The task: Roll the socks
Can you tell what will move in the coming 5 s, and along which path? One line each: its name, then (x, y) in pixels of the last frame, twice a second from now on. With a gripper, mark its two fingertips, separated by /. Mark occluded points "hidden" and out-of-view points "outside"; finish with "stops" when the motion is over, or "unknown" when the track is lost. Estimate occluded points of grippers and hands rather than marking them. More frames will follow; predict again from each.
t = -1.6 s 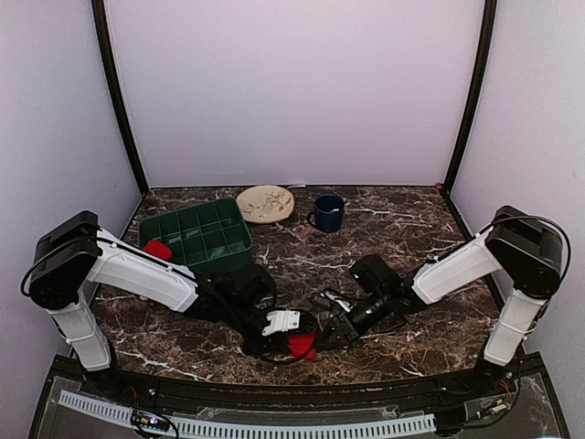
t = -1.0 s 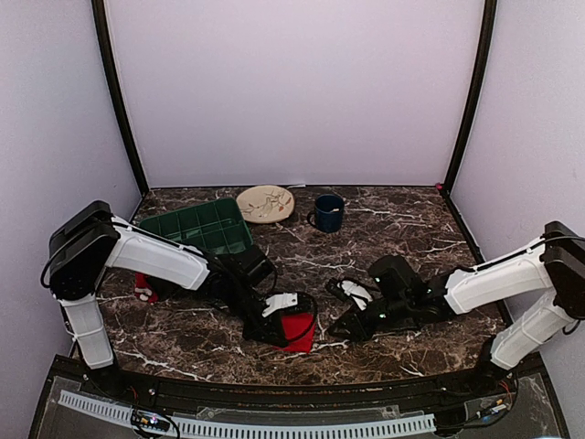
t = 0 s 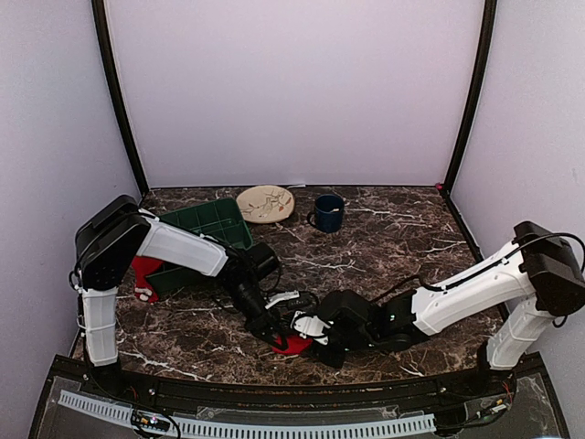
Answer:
plain red sock: (294, 337) (294, 337) (294, 337) (293, 332) (295, 330) (297, 332) (298, 338) (298, 343) (299, 347) (301, 347) (304, 346)
robot's left gripper: (284, 347)/(284, 348) (284, 347)/(284, 349) (283, 345)/(283, 348) (277, 325)/(280, 331) (266, 313)/(269, 322) (279, 321)/(279, 336) (283, 332)/(281, 348) (286, 338)/(283, 354) (292, 343)/(289, 358) (294, 346)/(292, 354) (295, 347)/(294, 352)
robot's right gripper: (302, 353)/(308, 336) (299, 358)/(304, 339) (298, 350)/(299, 346) (298, 346)/(300, 343) (300, 345)/(301, 343) (301, 348)/(302, 347) (304, 354)/(305, 353) (304, 355)/(305, 354) (305, 355)/(305, 355) stops

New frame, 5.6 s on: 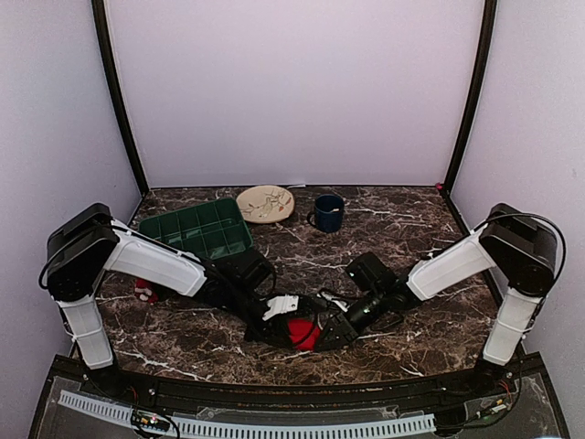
plain red sock: (303, 334) (301, 336) (296, 341) (295, 345) (295, 348) (295, 348) (293, 348) (292, 347) (293, 345) (294, 341) (298, 339)
robot's left gripper: (290, 339)/(290, 343) (291, 338)/(291, 341) (287, 346)/(287, 348) (287, 349)/(287, 350) (289, 348)/(288, 349) (289, 349)/(289, 350) (288, 350)/(288, 350) (288, 350)/(288, 350) (287, 345)/(288, 345) (289, 336)/(290, 336) (283, 326)/(286, 331)
robot's right gripper: (316, 347)/(320, 344) (326, 338)/(332, 332) (334, 345)/(340, 337) (333, 354)/(339, 343) (314, 360)/(320, 343) (306, 361)/(311, 343) (304, 358)/(307, 346) (303, 351)/(304, 346) (303, 350)/(304, 347) (303, 349)/(304, 346) (307, 347)/(308, 344)

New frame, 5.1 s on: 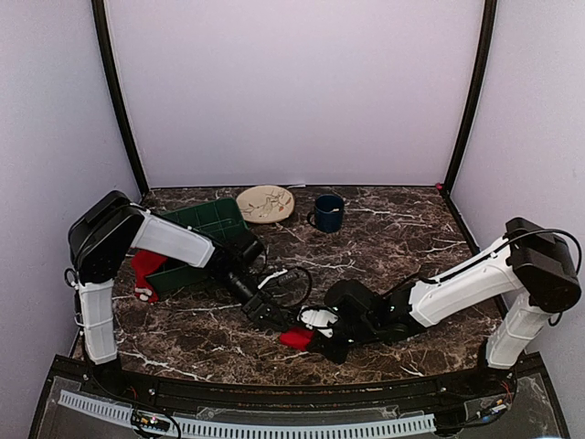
plain red sock: (298, 338) (300, 338) (299, 340) (300, 346) (301, 347) (303, 348) (303, 348) (303, 348) hidden hidden (309, 346)
robot's left gripper: (282, 323)/(285, 330) (269, 311)/(277, 325) (273, 311)/(280, 340) (287, 314)/(288, 350) (292, 324)/(289, 355) (299, 328)/(294, 356) (300, 328)/(295, 353) (298, 333)/(295, 354) (298, 340)/(295, 355) (298, 349)/(296, 357) (297, 344)/(296, 351)
robot's right gripper: (308, 347)/(309, 345) (310, 347)/(311, 345) (306, 349)/(307, 347) (308, 352)/(309, 350) (311, 354)/(312, 354) (312, 356)/(313, 355) (312, 356)/(313, 355) (313, 356)/(313, 355) (312, 355)/(313, 355) (313, 356)/(314, 355) (317, 353)/(321, 352)

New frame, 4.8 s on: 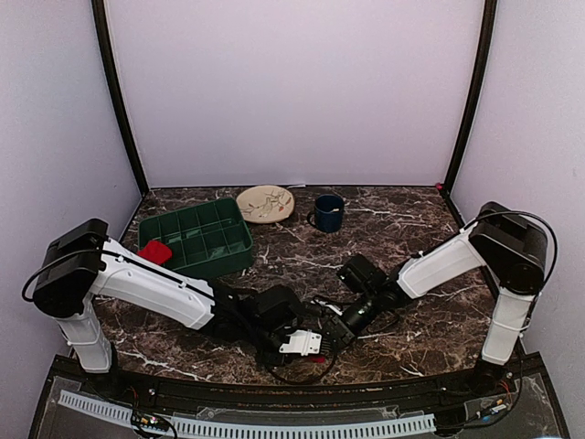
plain red sock: (311, 352) (305, 332) (281, 275) (249, 222) (221, 214) (209, 240) (209, 242) (212, 242) (209, 245) (212, 245) (218, 245)
robot's left gripper: (298, 347)/(296, 355) (291, 333)/(291, 339) (268, 294)/(270, 299) (234, 220)/(238, 223) (206, 226)/(212, 226) (204, 243)/(209, 241) (205, 238)/(210, 236) (207, 241)/(212, 240) (196, 243)/(201, 242) (203, 246)/(208, 245) (215, 243)/(220, 242)
robot's right gripper: (314, 354)/(317, 353) (320, 345)/(324, 344) (320, 323)/(326, 321) (317, 313)/(322, 311) (312, 305)/(317, 302) stops

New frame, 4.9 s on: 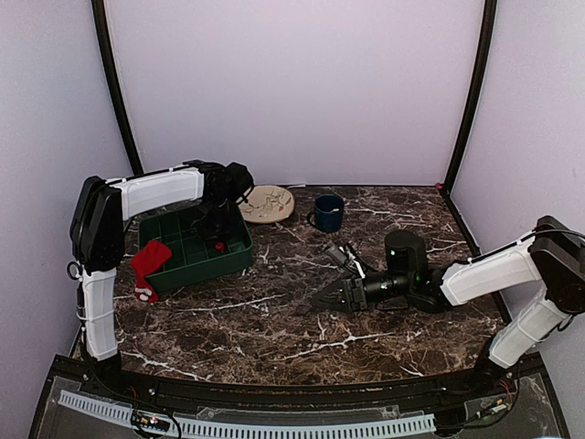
robot's left gripper: (215, 242)/(220, 241) (212, 249)/(217, 249) (217, 252)/(222, 251) (219, 256)/(224, 255) (211, 252)/(229, 247) (212, 242)/(230, 237) (186, 212)/(206, 206) (143, 248)/(165, 235) (128, 264)/(145, 243) (120, 276)/(132, 251) (127, 287)/(132, 260)
robot's right gripper: (312, 302)/(313, 299) (314, 306)/(315, 303) (315, 307)/(316, 304) (312, 302)/(313, 299) (306, 299)/(309, 297) (300, 298)/(303, 296) (283, 293)/(287, 290) (240, 261)/(245, 259) (237, 265)/(242, 263) stops

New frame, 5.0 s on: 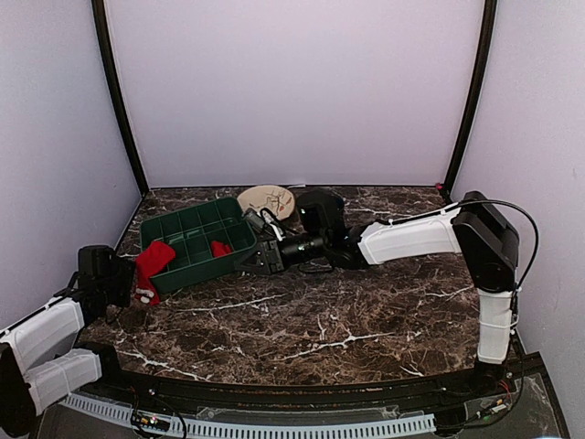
red sock with white pattern: (152, 268) (152, 268) (152, 268) (152, 268) (152, 268) (152, 268) (152, 268) (151, 262) (148, 245) (153, 229) (206, 202)
robot's left gripper: (127, 287)/(132, 261) (121, 292)/(122, 269) (131, 314)/(133, 294) (138, 312)/(139, 292) (140, 306)/(143, 292) (141, 301)/(143, 292) (143, 304)/(145, 296) (144, 298)/(145, 297) (128, 264)/(129, 262) (140, 209)/(141, 208) (189, 164)/(190, 163)
robot's right gripper: (235, 268)/(240, 266) (235, 268)/(240, 266) (235, 270)/(240, 269) (236, 271)/(240, 270) (238, 271)/(242, 269) (238, 271)/(242, 270) (238, 272)/(243, 271) (238, 271)/(243, 270) (240, 271)/(244, 270) (256, 251)/(262, 249) (286, 243)/(293, 242)

